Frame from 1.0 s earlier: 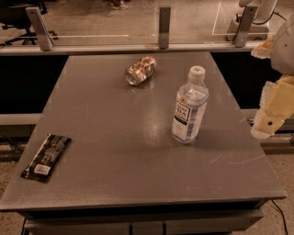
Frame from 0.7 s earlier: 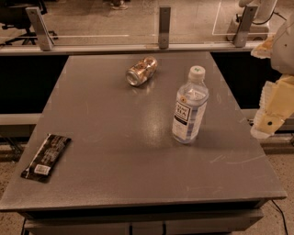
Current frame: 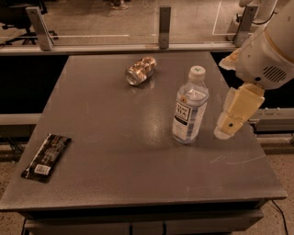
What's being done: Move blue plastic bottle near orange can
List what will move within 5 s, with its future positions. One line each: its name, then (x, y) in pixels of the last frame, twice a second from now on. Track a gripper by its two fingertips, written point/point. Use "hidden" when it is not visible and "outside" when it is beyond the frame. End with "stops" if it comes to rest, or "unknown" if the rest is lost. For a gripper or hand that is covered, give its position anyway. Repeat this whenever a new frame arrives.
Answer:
clear blue plastic bottle: (190, 108) (189, 109) (188, 110) (188, 109) (187, 107) (183, 82) (173, 56) (166, 42) (165, 45) (166, 51) (165, 56)
robot gripper with yellow fingers: (220, 135)/(220, 65) (210, 129)/(211, 76) (200, 123)/(202, 88) (193, 118)/(195, 95) (192, 117)/(193, 94) (187, 90)/(187, 69) (176, 61)/(176, 43) (169, 46)/(169, 30) (167, 50)/(169, 34) (168, 55)/(169, 39) (168, 58)/(169, 44)

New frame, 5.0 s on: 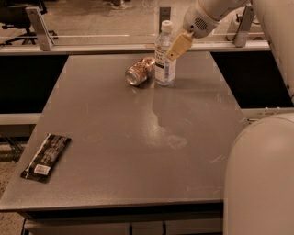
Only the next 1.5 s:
robot gripper with yellow fingers: (168, 58)/(169, 44) (179, 62)/(183, 37) (189, 66)/(197, 30) (197, 68)/(206, 26)

